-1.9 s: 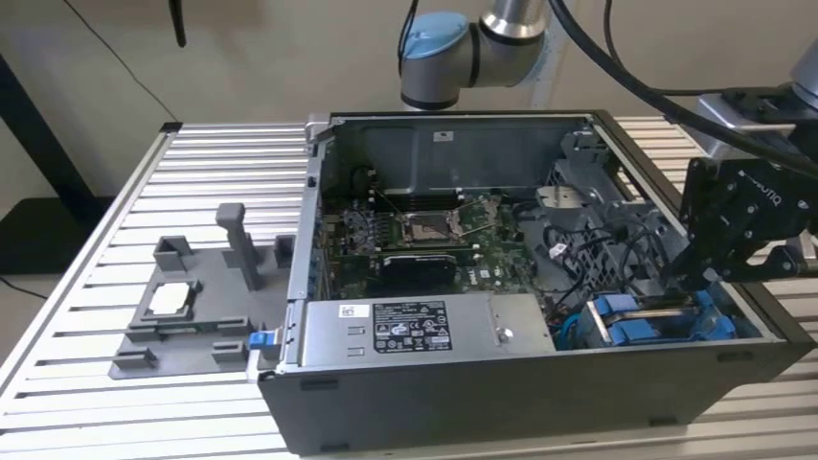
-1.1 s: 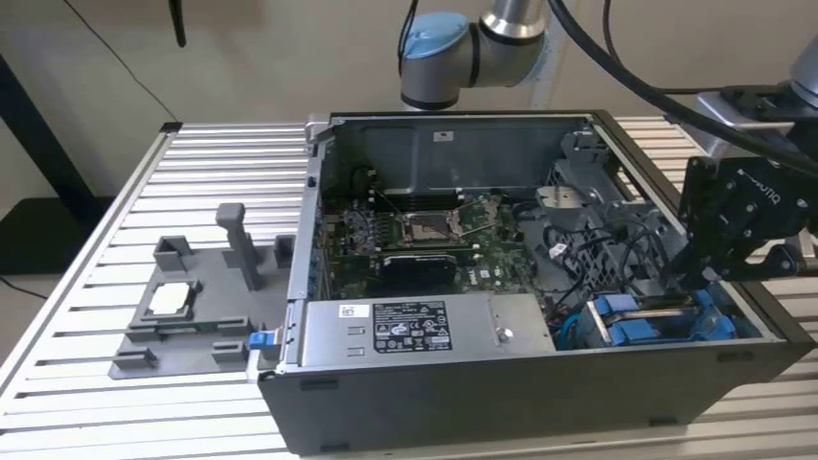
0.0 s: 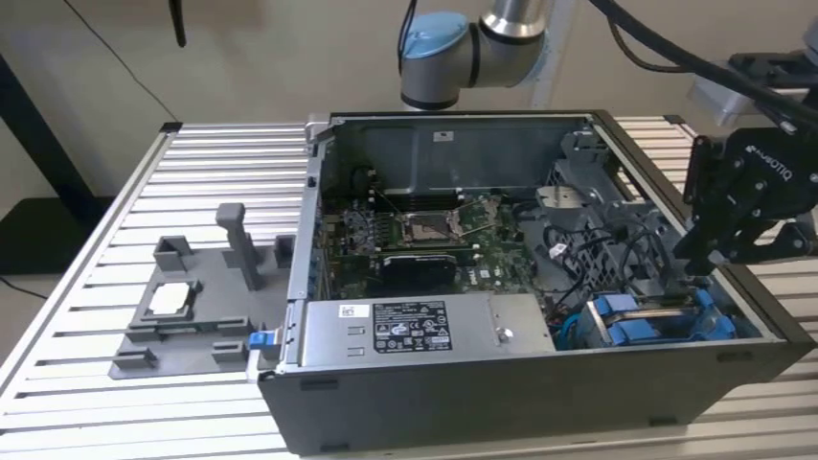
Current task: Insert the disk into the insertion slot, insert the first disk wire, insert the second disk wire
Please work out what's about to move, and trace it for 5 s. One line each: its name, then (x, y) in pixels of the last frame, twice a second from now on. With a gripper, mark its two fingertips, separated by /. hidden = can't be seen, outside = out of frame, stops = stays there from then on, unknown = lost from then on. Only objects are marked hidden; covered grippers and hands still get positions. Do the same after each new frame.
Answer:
gripper: (684, 257)/(694, 271) (683, 249)/(693, 263) (671, 247)/(681, 262) (656, 241)/(665, 256) (641, 235)/(650, 249) (631, 229)/(639, 243) (621, 224)/(629, 238) (622, 223)/(631, 236) (622, 223)/(630, 237) (618, 222)/(627, 235) (614, 223)/(624, 236)

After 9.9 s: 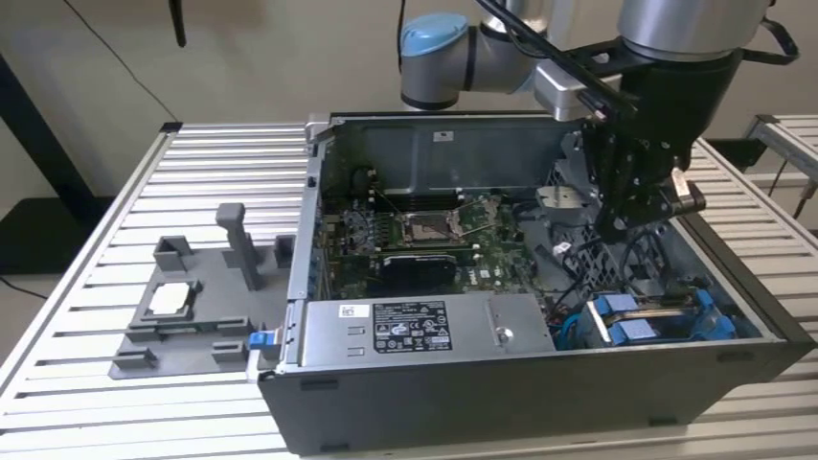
black disk cable with white tag: (582, 247) (583, 246) (585, 246) (587, 245) (590, 245) (593, 244) (596, 244) (599, 244) (601, 245) stops
gripper: (607, 233)/(610, 238) (611, 236)/(615, 240) (614, 239)/(617, 244) (618, 242)/(621, 246) (622, 244)/(625, 248) (629, 246)/(632, 250) (631, 251)/(635, 256) (634, 258)/(637, 263) (637, 266)/(640, 271) (640, 271)/(644, 276) (645, 274)/(648, 279)

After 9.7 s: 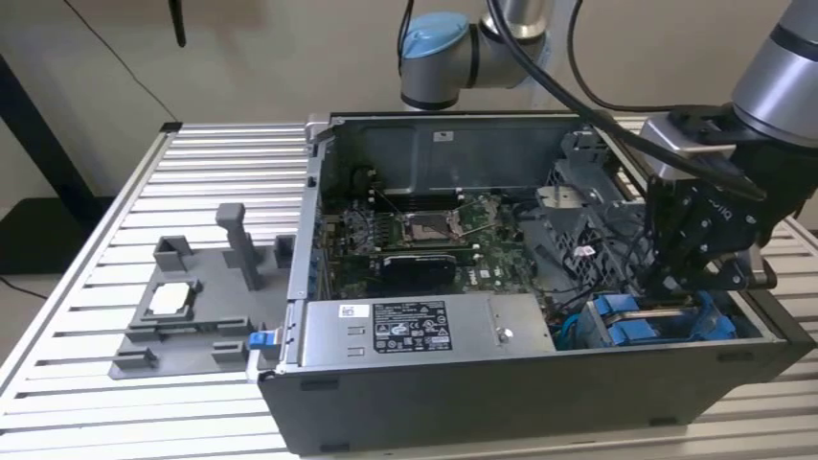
gripper: (649, 290)/(652, 295) (647, 292)/(650, 297) (647, 292)/(650, 297) (645, 288)/(653, 300) (653, 279)/(660, 291) (659, 270)/(668, 281) (665, 262)/(673, 274) stops

